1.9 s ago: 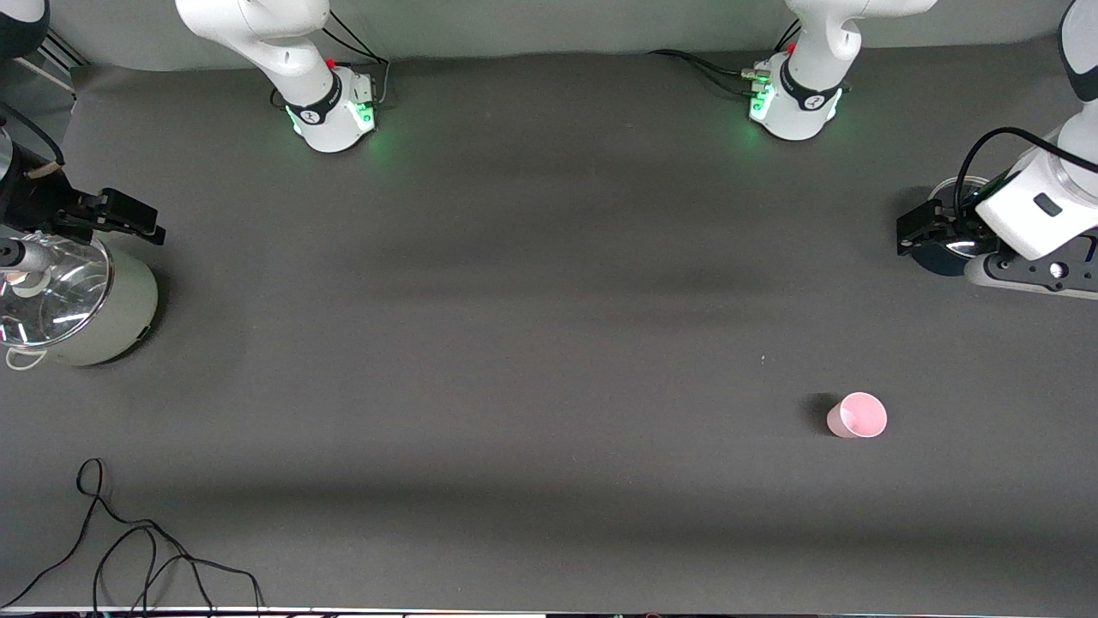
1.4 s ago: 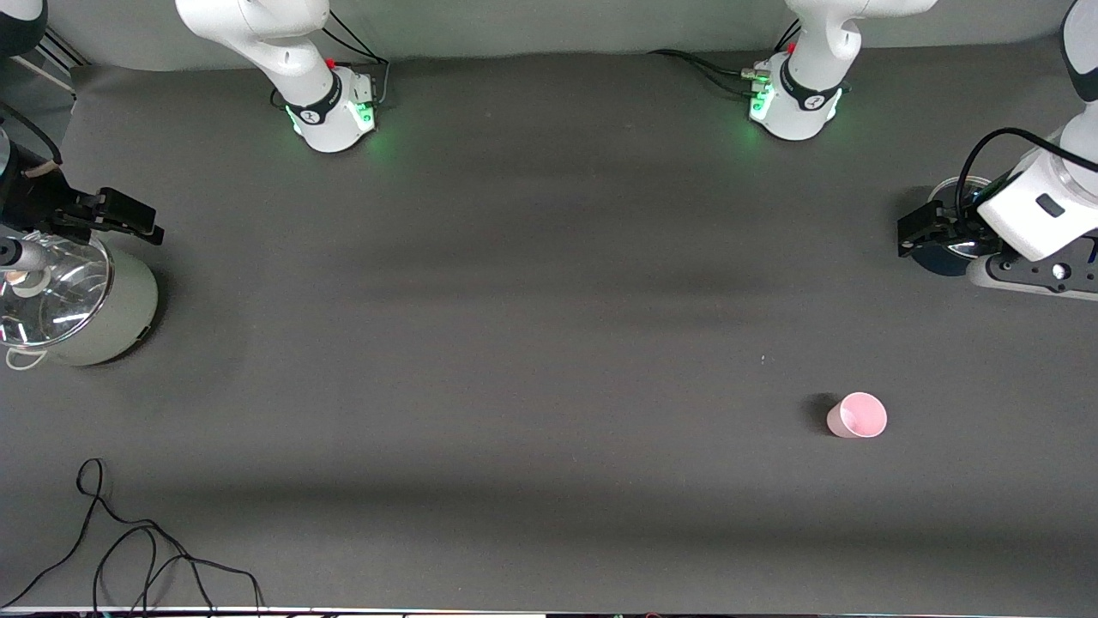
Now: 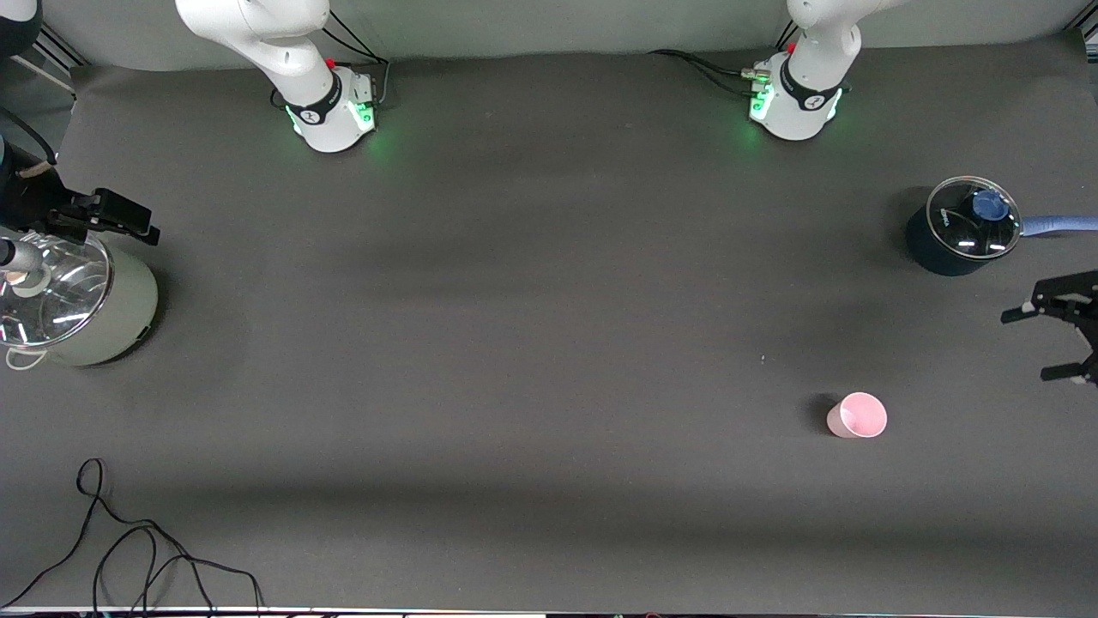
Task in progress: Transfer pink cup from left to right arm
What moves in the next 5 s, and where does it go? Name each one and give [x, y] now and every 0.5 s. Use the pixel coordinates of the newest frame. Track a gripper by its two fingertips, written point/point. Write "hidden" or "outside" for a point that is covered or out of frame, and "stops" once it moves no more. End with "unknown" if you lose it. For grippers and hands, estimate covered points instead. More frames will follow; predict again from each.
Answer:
pink cup: [856, 415] [856, 415] [856, 415] [856, 415] [856, 415] [856, 416] [855, 420] [859, 430] [843, 436] [762, 405] [657, 361]
robot's left gripper: [1002, 320]/[1039, 372] [964, 362]/[985, 416] [920, 380]/[940, 430] [883, 386]/[903, 432] [849, 397]/[869, 442] [839, 406]/[857, 445] [835, 410]/[848, 441] [837, 419]/[853, 453] [826, 431]/[843, 469] [750, 404]/[769, 444] [631, 353]/[650, 391]

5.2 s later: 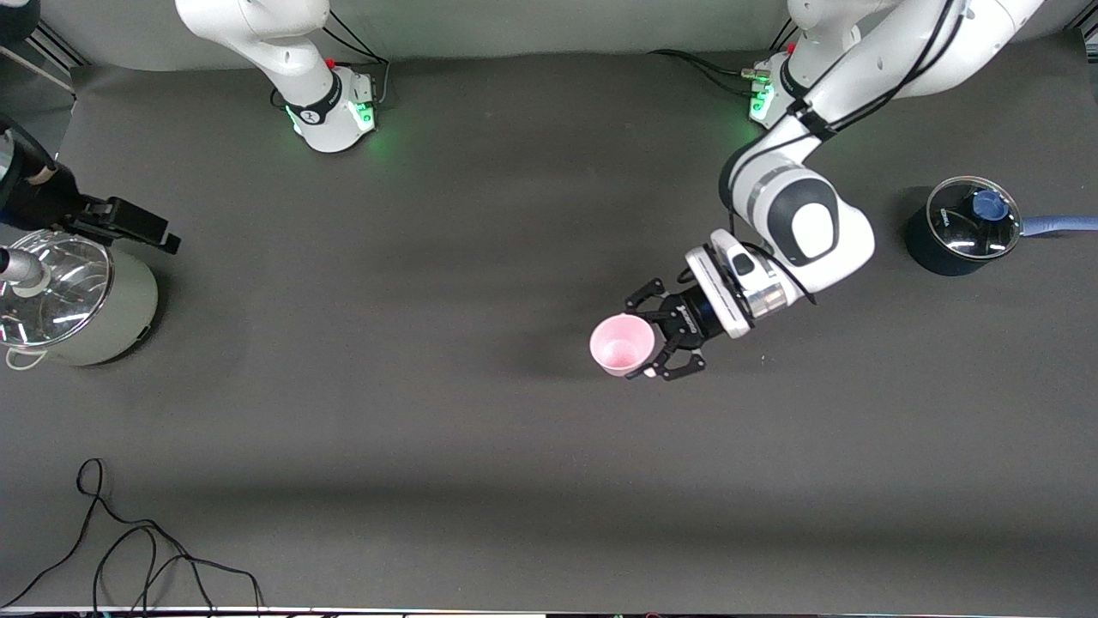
pink cup: [621, 345] [572, 327] [566, 327] [563, 328] [561, 328] [561, 328] [560, 328] [557, 327] [556, 326] [551, 334] [523, 343]
robot's left gripper: [607, 339]/[626, 377] [558, 321]/[577, 360] [553, 323]/[575, 363] [547, 319]/[568, 359] [547, 320]/[569, 360] [547, 320]/[569, 360] [547, 320]/[569, 360] [544, 317]/[566, 357] [544, 317]/[566, 357] [544, 317]/[565, 357] [547, 308]/[579, 366]
robot's right gripper: [115, 240]/[175, 247] [248, 244]/[304, 267] [385, 262]/[434, 294] [448, 255]/[495, 287] [500, 278]/[550, 307] [507, 299]/[556, 329] [511, 310]/[559, 340] [532, 328]/[547, 338] [536, 330]/[544, 336] [535, 330]/[543, 335] [523, 341]/[525, 342]

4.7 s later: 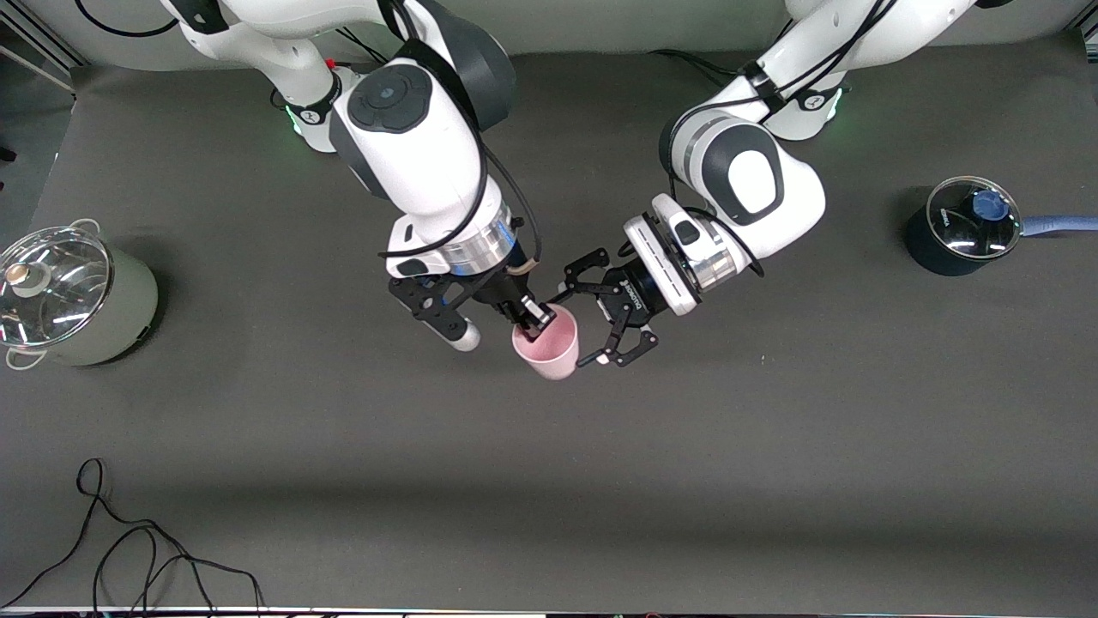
pink cup: [547, 342] [506, 344] [415, 344] [291, 341] [255, 343] [259, 351] [271, 355] [283, 358] [293, 360] stops
robot's left gripper: [546, 310]/[576, 364] [550, 311]/[583, 368] [625, 363]/[662, 417] [713, 346]/[737, 402] [800, 304]/[807, 359] [895, 270]/[902, 326] [973, 250]/[993, 307] [1006, 225]/[1056, 267] [984, 230]/[1057, 249] [947, 244]/[1022, 258] [924, 249]/[1000, 260]
robot's right gripper: [531, 335]/[535, 338] [520, 342]/[522, 343] [391, 342]/[393, 343] [263, 335]/[266, 335] [234, 348]/[236, 348] [240, 356]/[242, 356] [261, 357]/[262, 357] [276, 361]/[279, 361] [258, 359]/[286, 358] [211, 320]/[256, 318] [98, 248]/[158, 244]

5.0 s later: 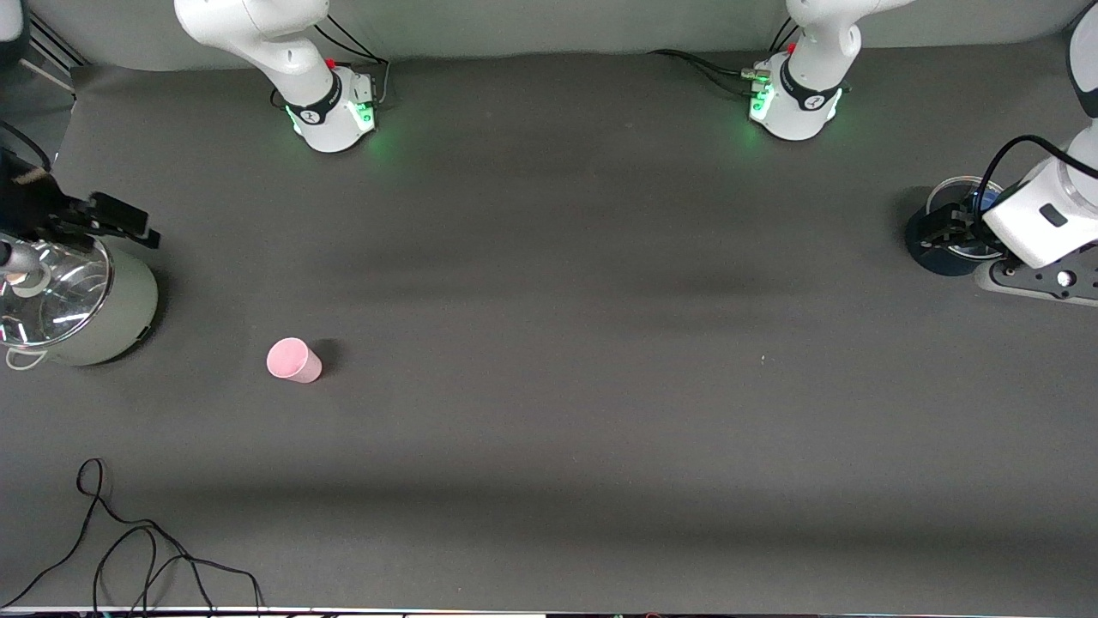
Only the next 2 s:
robot's right gripper: [96, 247]/[156, 243] [68, 238]/[130, 237] stops

